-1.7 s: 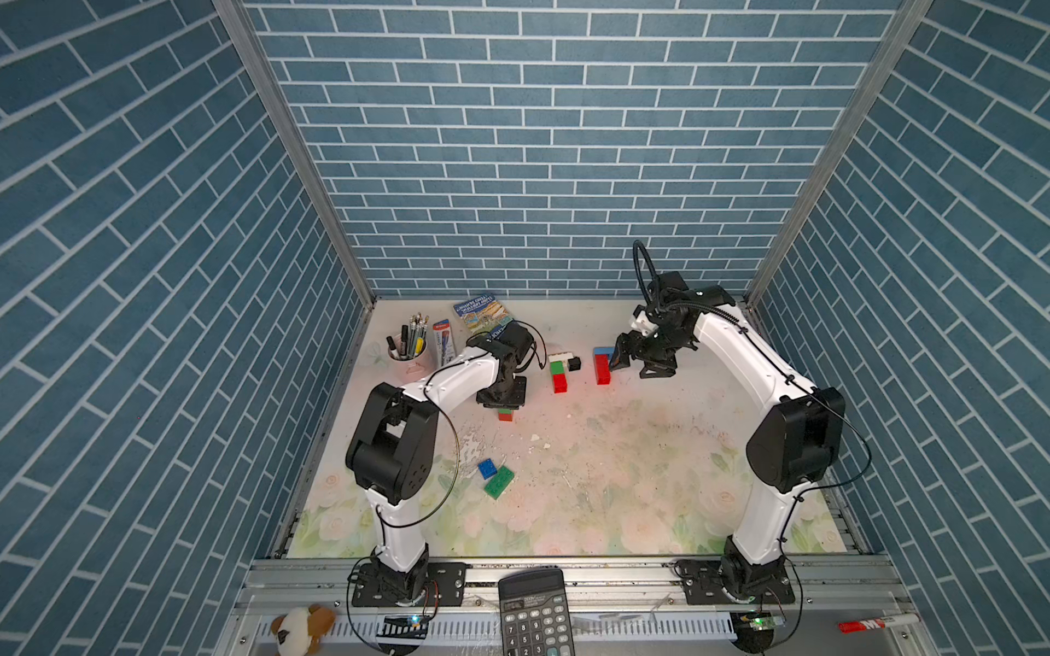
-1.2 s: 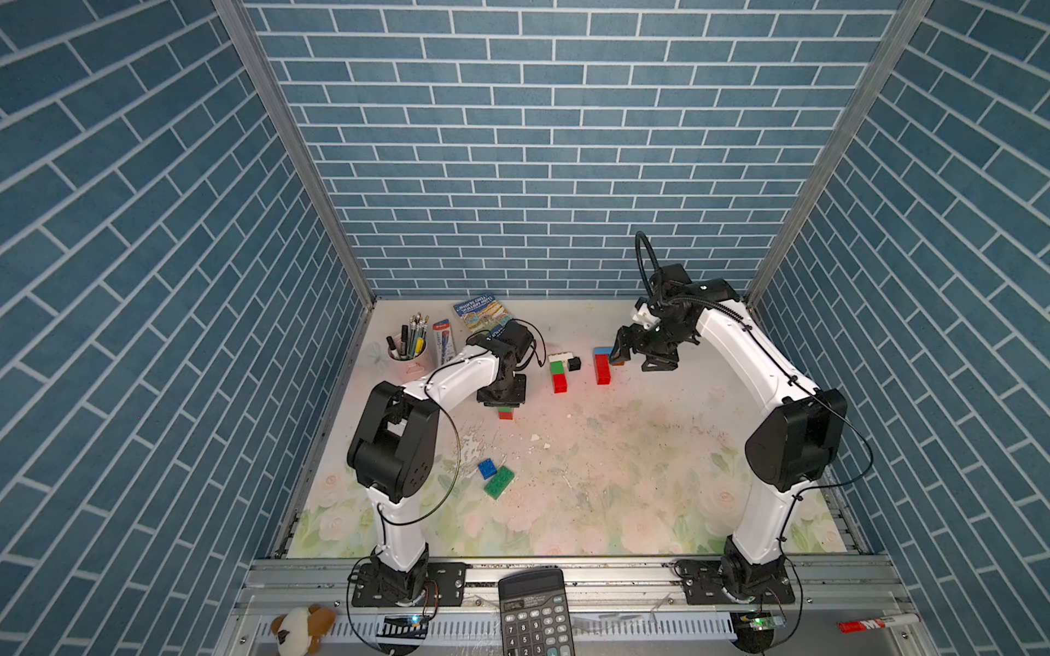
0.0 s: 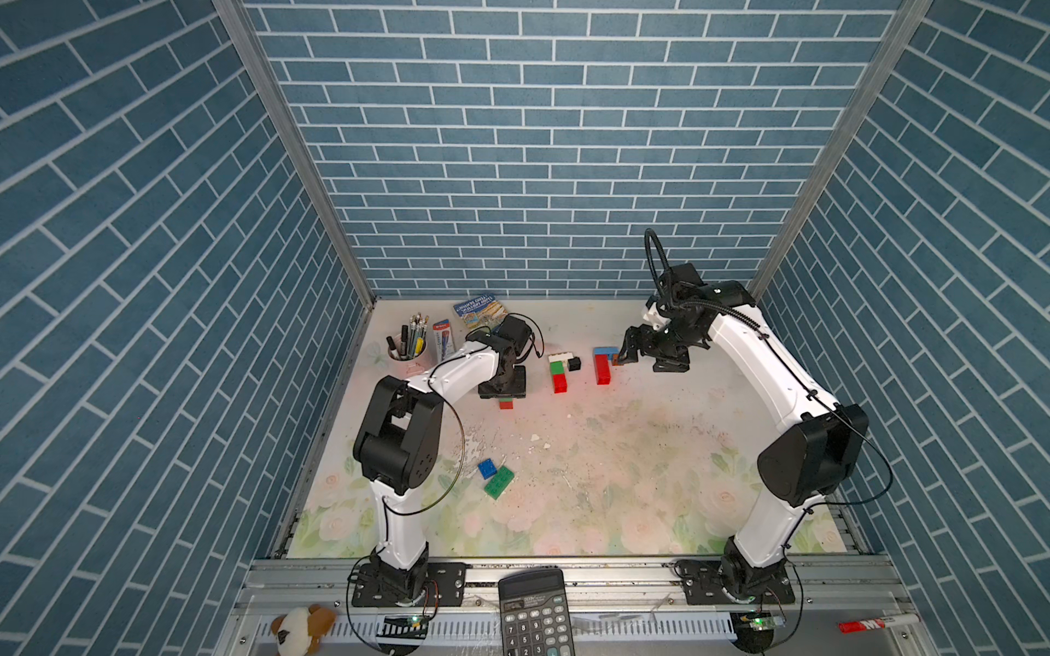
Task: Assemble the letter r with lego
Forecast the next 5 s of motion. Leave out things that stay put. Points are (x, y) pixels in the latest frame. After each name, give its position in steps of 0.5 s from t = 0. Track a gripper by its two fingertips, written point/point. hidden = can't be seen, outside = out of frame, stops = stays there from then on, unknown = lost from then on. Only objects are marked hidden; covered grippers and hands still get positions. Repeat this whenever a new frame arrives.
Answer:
long green lego brick: (499, 482) (499, 482) (499, 482) (499, 482) hidden (534, 464) stops
robot's left gripper: (494, 393)/(517, 392) (487, 381)/(520, 380) (453, 436)/(488, 434) (466, 492)/(501, 487) (497, 487)/(530, 483) (522, 461)/(554, 461) (513, 448)/(546, 449) (469, 474)/(504, 472) (474, 473)/(505, 466) (480, 470)/(501, 464) (481, 474)/(495, 470)
robot's right gripper: (619, 361)/(652, 369) (618, 366)/(652, 374) (597, 385)/(632, 391) (595, 401)/(630, 405) (615, 409)/(651, 412) (637, 404)/(672, 412) (633, 405)/(668, 413) (606, 413)/(640, 420) (615, 409)/(650, 414) (642, 402)/(677, 410) (648, 407)/(681, 415)

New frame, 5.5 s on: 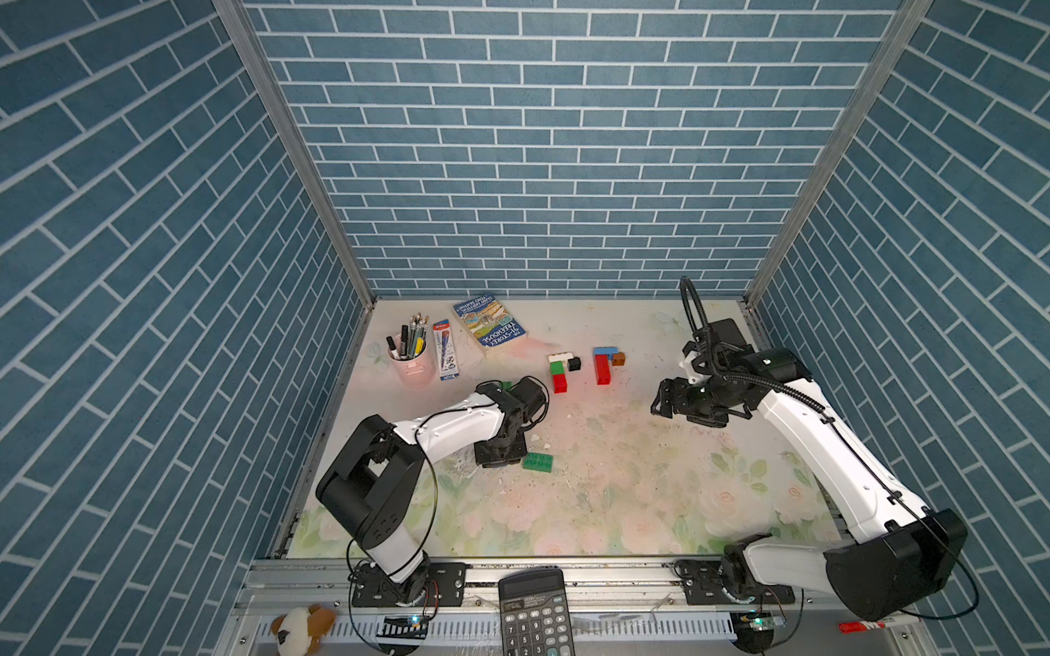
robot's left gripper: (492, 463)/(506, 460) (535, 435)/(548, 435) (566, 437)/(581, 437) (562, 422)/(596, 423) (443, 418)/(488, 408) (429, 442)/(474, 435) (425, 441)/(470, 433) stops
robot's right gripper: (653, 409)/(687, 417) (664, 414)/(699, 422) (682, 435)/(719, 445) (685, 436)/(725, 448) (623, 437)/(662, 447) (556, 437)/(591, 445) (527, 440)/(560, 445) (525, 450)/(559, 455) (526, 458)/(558, 462) stops

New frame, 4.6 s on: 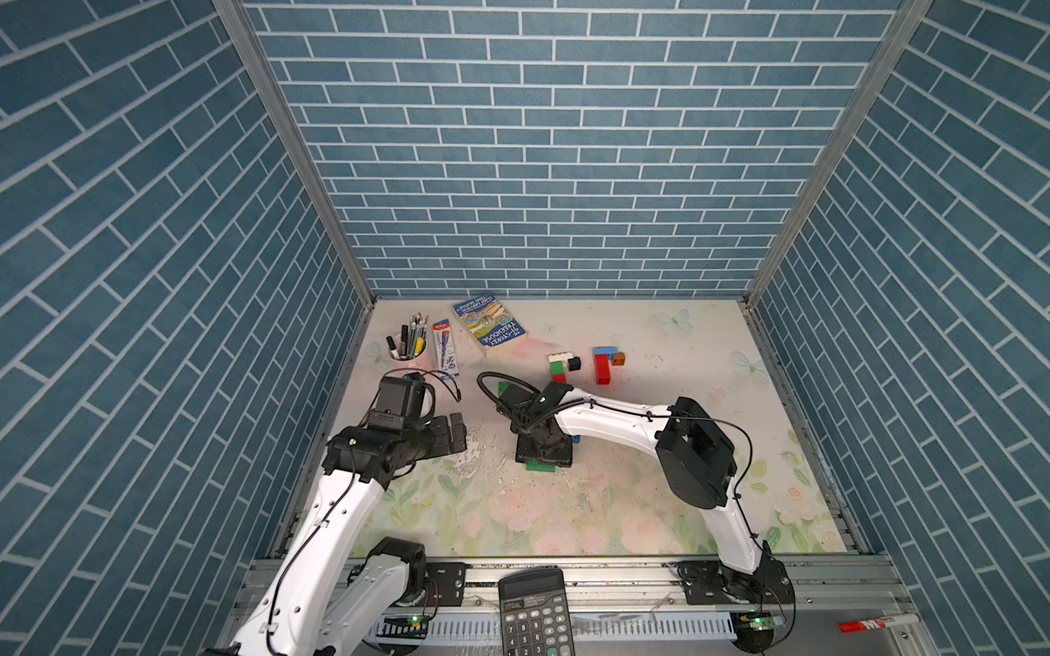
long green lego brick: (540, 462) (540, 462) (542, 461) (553, 449) (561, 431) stops
robot's left gripper: (420, 441)/(465, 431) (419, 440)/(465, 431) (419, 440)/(464, 431) (425, 434)/(469, 425) (436, 418)/(478, 409) stops
robot's right gripper: (526, 460)/(557, 464) (526, 463)/(555, 466) (528, 464)/(555, 466) (539, 449)/(565, 451) (547, 428)/(573, 430) stops

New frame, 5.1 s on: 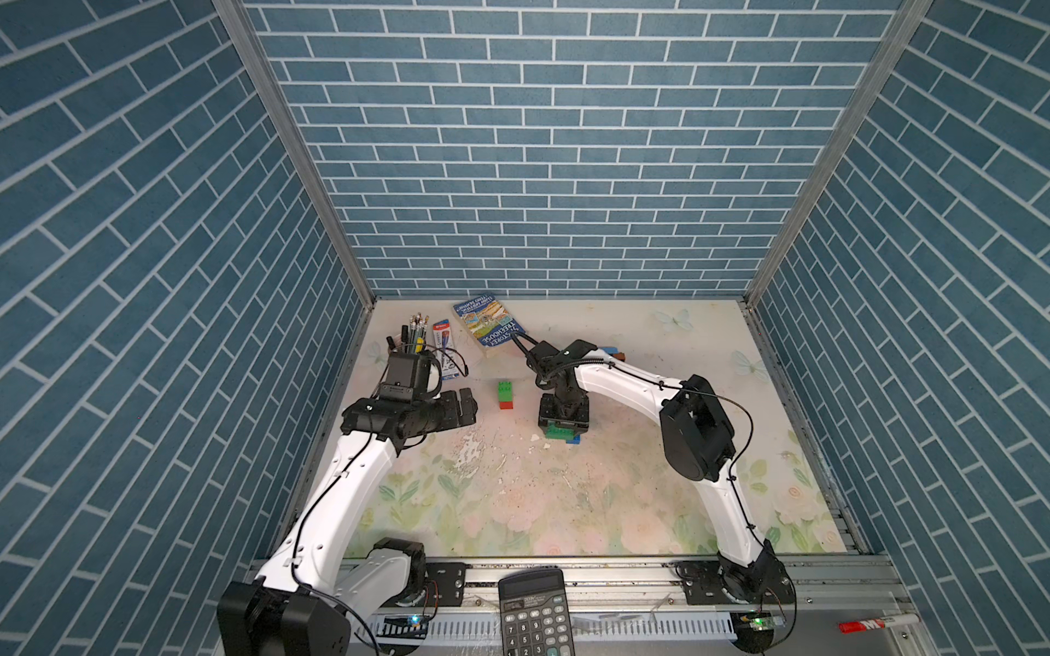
green and red lego stack: (505, 395) (505, 395) (505, 395) (505, 395) (505, 395) (505, 395) (505, 395) (505, 395) (512, 401) (533, 417) (545, 427)
long green lego brick: (559, 431) (559, 431) (564, 413) (578, 393) (614, 394) (635, 395) (641, 393) (646, 391) (652, 395) (659, 409) (667, 419)
small blue lego brick: (573, 436) (574, 438) (579, 417) (591, 396) (628, 399) (648, 400) (654, 399) (659, 398) (665, 401) (673, 414) (680, 424)
robot's left gripper: (434, 416)/(476, 407) (434, 414)/(476, 404) (440, 414)/(479, 403) (455, 404)/(490, 394) (477, 390)/(513, 386) (490, 387)/(518, 384) (497, 390)/(518, 388) (498, 391)/(515, 390) (499, 394)/(513, 393) (525, 406)/(538, 405) (541, 424)/(556, 423)
robot's right gripper: (547, 432)/(573, 435) (549, 433)/(575, 436) (552, 413)/(579, 413) (564, 396)/(590, 395) (601, 389)/(629, 390) (626, 394)/(653, 397) (636, 391)/(663, 395) (636, 389)/(664, 393) (636, 388)/(664, 393) (643, 405)/(671, 408) (657, 424)/(686, 427)

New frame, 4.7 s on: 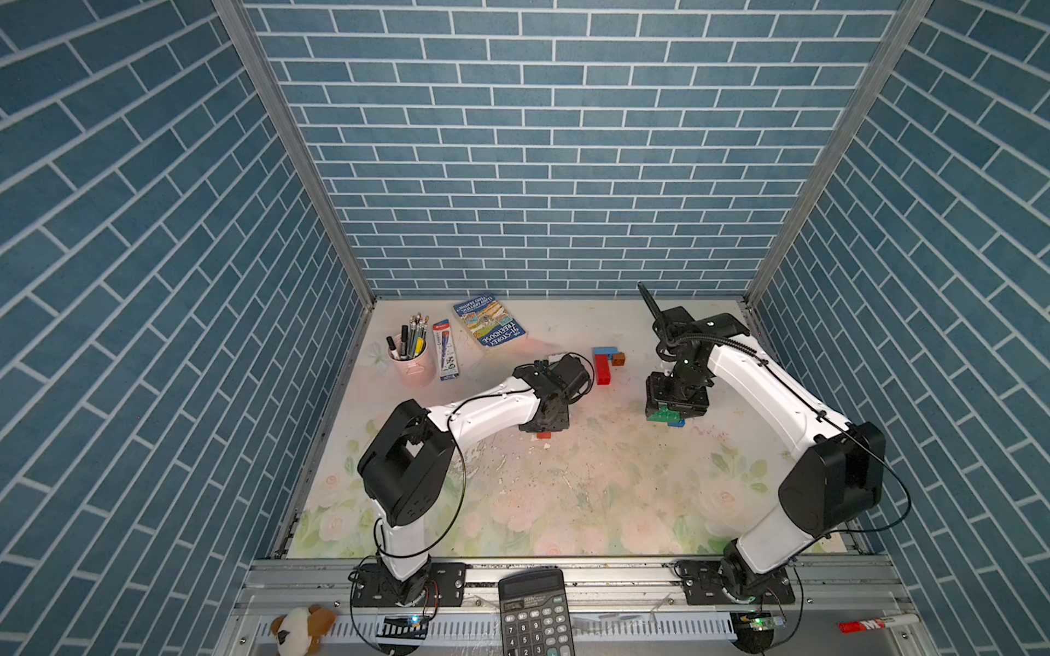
long green lego brick: (663, 415) (671, 423) (673, 425) (639, 409) (590, 404) (565, 413) (557, 416) stops
small blue lego brick: (676, 420) (683, 428) (684, 430) (652, 413) (603, 407) (579, 416) (572, 421) stops
robot's left gripper: (537, 421)/(550, 420) (541, 427)/(557, 426) (534, 422)/(564, 421) (459, 400)/(504, 390) (426, 420)/(471, 407) (430, 426)/(475, 416) (433, 430)/(478, 422) stops
robot's right gripper: (649, 412)/(678, 416) (660, 426)/(689, 429) (661, 425)/(691, 428) (625, 406)/(652, 407) (575, 403)/(602, 403) (550, 414)/(577, 414) (543, 419)/(570, 418) stops

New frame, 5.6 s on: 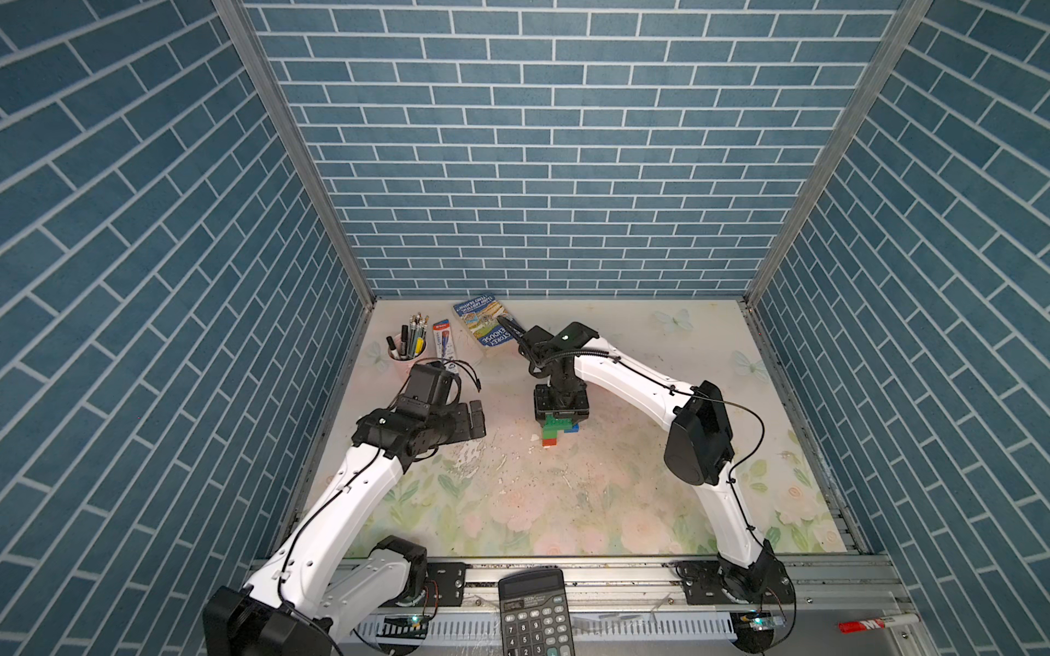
robot's left gripper: (439, 427)/(483, 418) (439, 427)/(483, 418) (439, 426)/(483, 416) (442, 425)/(485, 415) (444, 421)/(487, 411) (445, 415)/(487, 406) (447, 414)/(489, 404) stops

